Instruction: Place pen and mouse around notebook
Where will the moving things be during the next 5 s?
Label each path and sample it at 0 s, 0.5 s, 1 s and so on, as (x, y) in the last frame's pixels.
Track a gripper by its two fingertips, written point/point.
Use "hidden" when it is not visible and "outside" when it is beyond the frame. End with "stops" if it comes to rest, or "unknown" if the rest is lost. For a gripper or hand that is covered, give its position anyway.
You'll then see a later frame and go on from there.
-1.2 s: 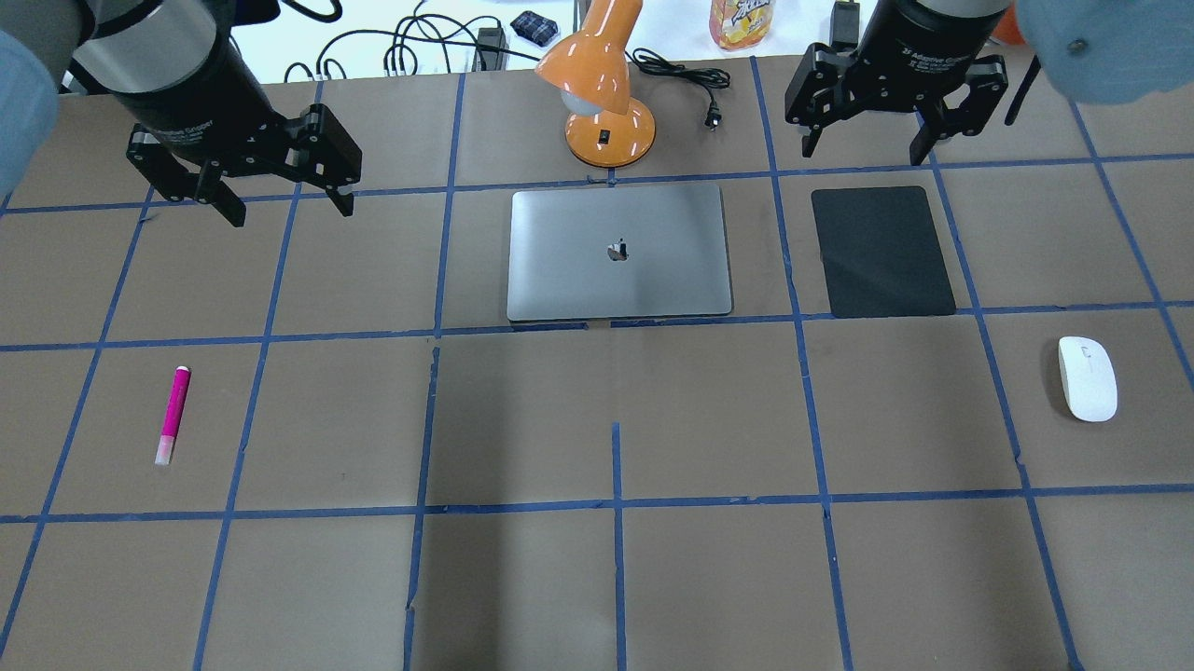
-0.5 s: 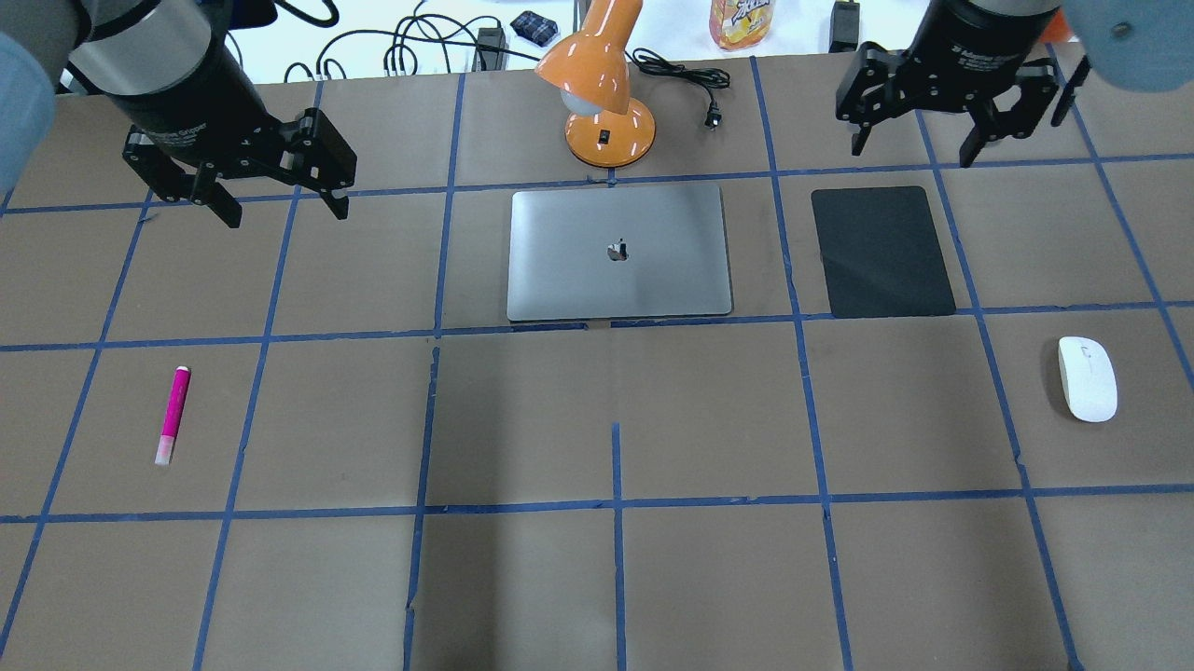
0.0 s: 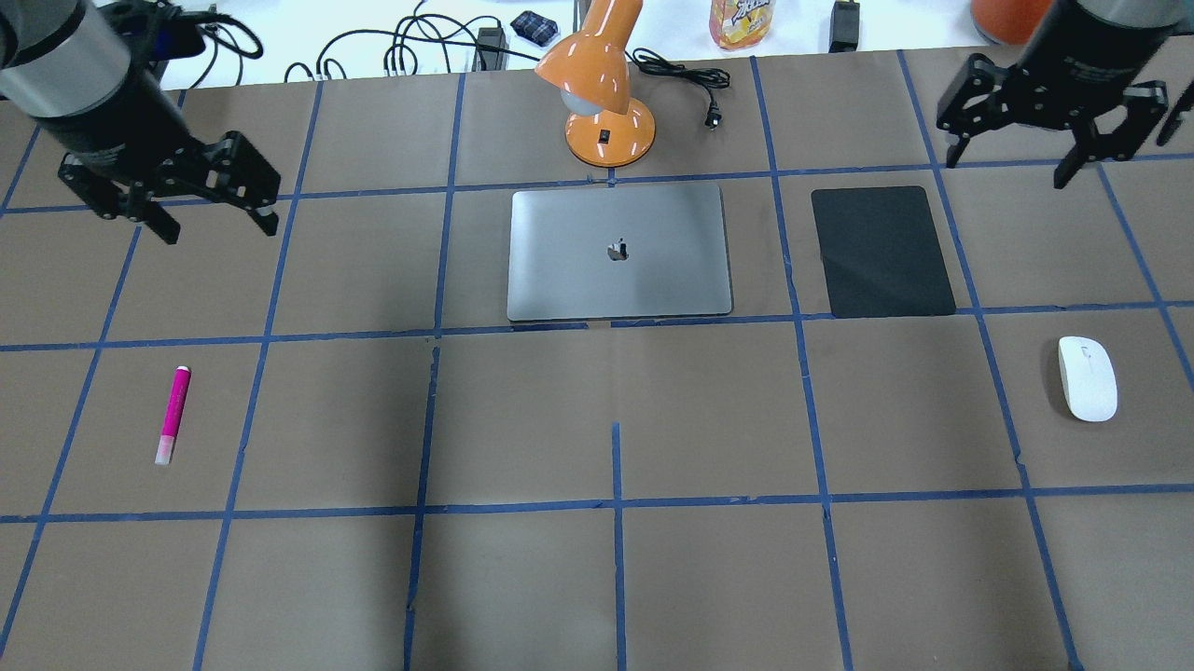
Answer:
pink pen: (172, 414) (172, 414) (172, 414) (172, 414) (171, 414) (173, 408) (207, 391) (303, 385) (464, 391) (594, 395) (617, 388)
white computer mouse: (1088, 378) (1088, 378) (1088, 378) (1088, 378) (1088, 378) (1088, 378) (1088, 378) (1090, 375) (1055, 317) (949, 223) (896, 227)
robot's left gripper: (131, 276)/(215, 264) (102, 375)/(172, 367) (114, 409)/(184, 398) (134, 420)/(194, 409) (151, 424)/(187, 418) (164, 422)/(176, 420) (204, 394)/(217, 390) (337, 391)/(349, 383) (514, 406)/(520, 395) (610, 397)/(609, 385) (626, 392)/(623, 382)
robot's right gripper: (995, 191)/(1092, 210) (1086, 303)/(1172, 317) (1077, 375)/(1153, 382) (1064, 365)/(1135, 371) (1046, 354)/(1111, 359) (1056, 363)/(1122, 366) (1058, 370)/(1118, 373) (1066, 368)/(1113, 371) (1040, 276)/(1088, 276) (911, 213)/(955, 215) (872, 220)/(914, 223)

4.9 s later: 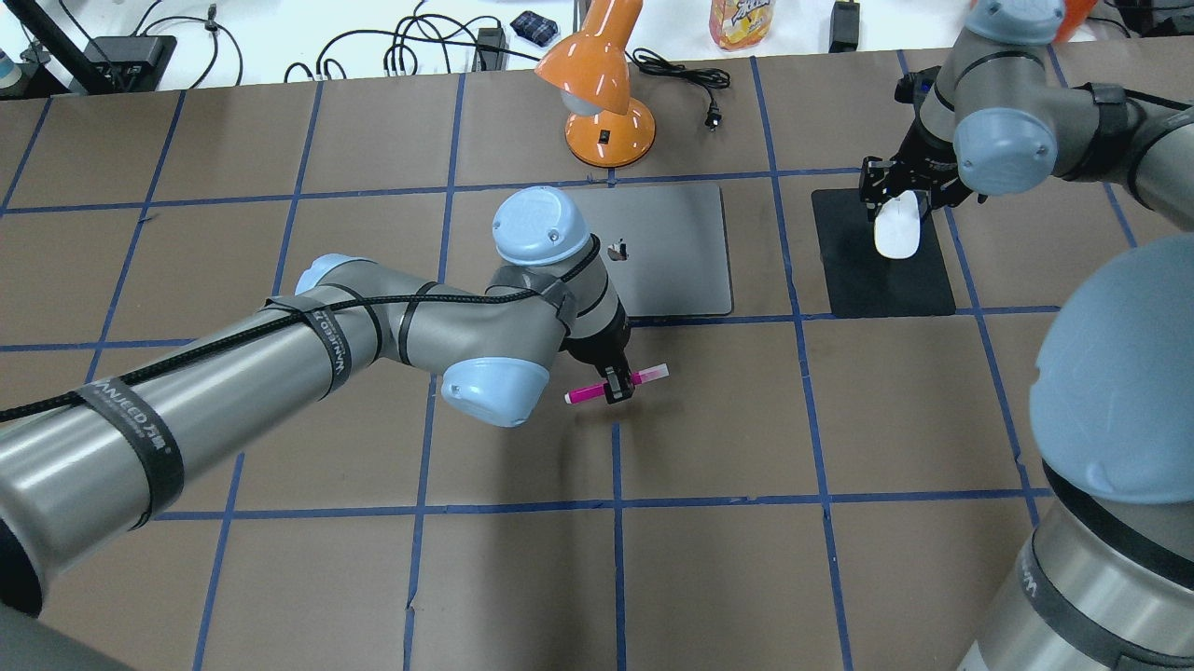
white computer mouse: (897, 222) (889, 247) stops
robot's left gripper: (626, 388)/(623, 378) (621, 404)/(619, 394) (611, 404)/(608, 368) (585, 356)/(588, 291) (460, 301)/(505, 238) (334, 285)/(416, 251) (249, 253)/(346, 241) (239, 238)/(337, 230) stops
robot's right gripper: (874, 216)/(916, 219) (865, 247)/(907, 250) (858, 229)/(921, 232) (840, 190)/(919, 191) (831, 198)/(928, 201) stops

